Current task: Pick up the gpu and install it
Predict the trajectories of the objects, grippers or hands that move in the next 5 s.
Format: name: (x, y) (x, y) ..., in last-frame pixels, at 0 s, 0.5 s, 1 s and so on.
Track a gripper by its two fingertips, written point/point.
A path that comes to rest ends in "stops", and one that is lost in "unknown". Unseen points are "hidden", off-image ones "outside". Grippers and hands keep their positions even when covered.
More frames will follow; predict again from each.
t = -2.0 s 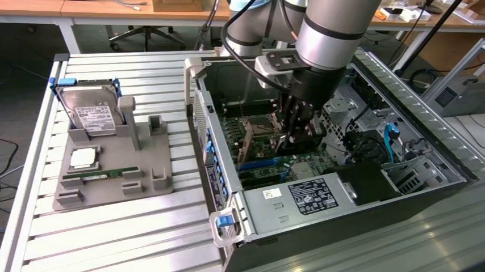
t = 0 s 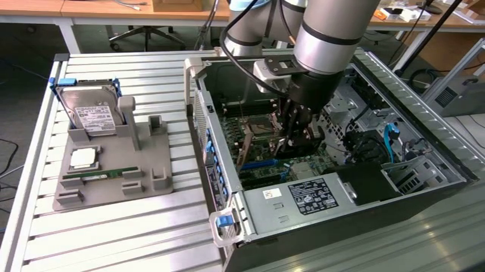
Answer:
graphics card with metal bracket: (280, 146) (274, 147) (268, 148) (263, 149) (257, 150) stops
gripper: (283, 140)/(286, 147) (279, 140)/(283, 147) (282, 141)/(285, 147) (267, 142)/(270, 149) (262, 143)/(265, 150) (262, 144)/(265, 150) (264, 144)/(267, 151) (264, 143)/(267, 150) (263, 143)/(266, 150) stops

